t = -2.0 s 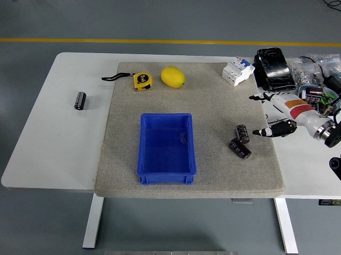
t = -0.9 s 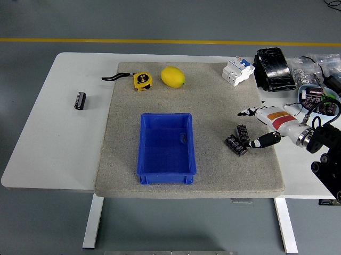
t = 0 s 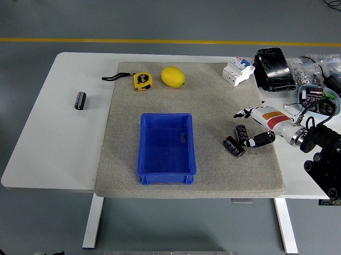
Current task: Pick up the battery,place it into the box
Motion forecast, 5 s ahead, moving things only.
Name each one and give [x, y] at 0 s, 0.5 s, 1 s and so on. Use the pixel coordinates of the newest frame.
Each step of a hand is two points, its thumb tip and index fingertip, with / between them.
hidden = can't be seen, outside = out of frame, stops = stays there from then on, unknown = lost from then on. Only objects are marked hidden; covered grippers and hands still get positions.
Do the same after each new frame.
black cylindrical battery: [242, 134] [243, 133] [244, 133] [236, 116] [181, 116] [169, 151] [171, 144] [168, 144] stops
right robot hand: [240, 143]/[234, 116] [238, 142]/[236, 127] [237, 142]/[237, 130] [228, 125]/[228, 113] [176, 127]/[172, 112] [166, 141]/[149, 106] [191, 141]/[174, 95] [238, 146]/[217, 116] [248, 158]/[223, 134] [247, 159]/[219, 134] [246, 157]/[219, 134]
left robot hand: [63, 252]/[0, 246] [64, 251]/[0, 244] [63, 253]/[0, 246] outside outside [61, 250]/[0, 245] [59, 252]/[0, 248] [59, 253]/[0, 249] [60, 253]/[0, 247] [62, 252]/[0, 244] [63, 249]/[0, 238]

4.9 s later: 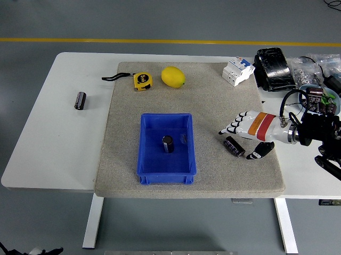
black cylindrical battery: [168, 144] [168, 144] [168, 144] [168, 144] [168, 144] [158, 137] [157, 133] stops
black cylindrical battery: [234, 147] [234, 147] [234, 147] [232, 140] [211, 125] [183, 158] [177, 166] stops
right robot hand: [247, 157]/[219, 133] [242, 158]/[218, 137] [241, 157]/[221, 138] [238, 151]/[221, 132] [218, 138]/[200, 116] [192, 141]/[163, 111] [204, 135]/[177, 100] [243, 115]/[229, 79] [287, 83]/[285, 71] [319, 89]/[320, 79] [321, 95]/[324, 87]

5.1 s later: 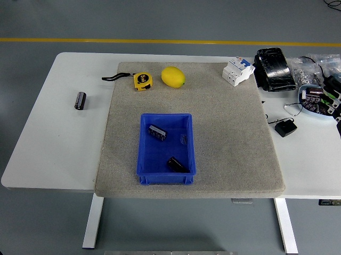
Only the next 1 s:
right robot hand: [321, 96]/[324, 88] [312, 92]/[317, 88] [317, 96]/[320, 89]

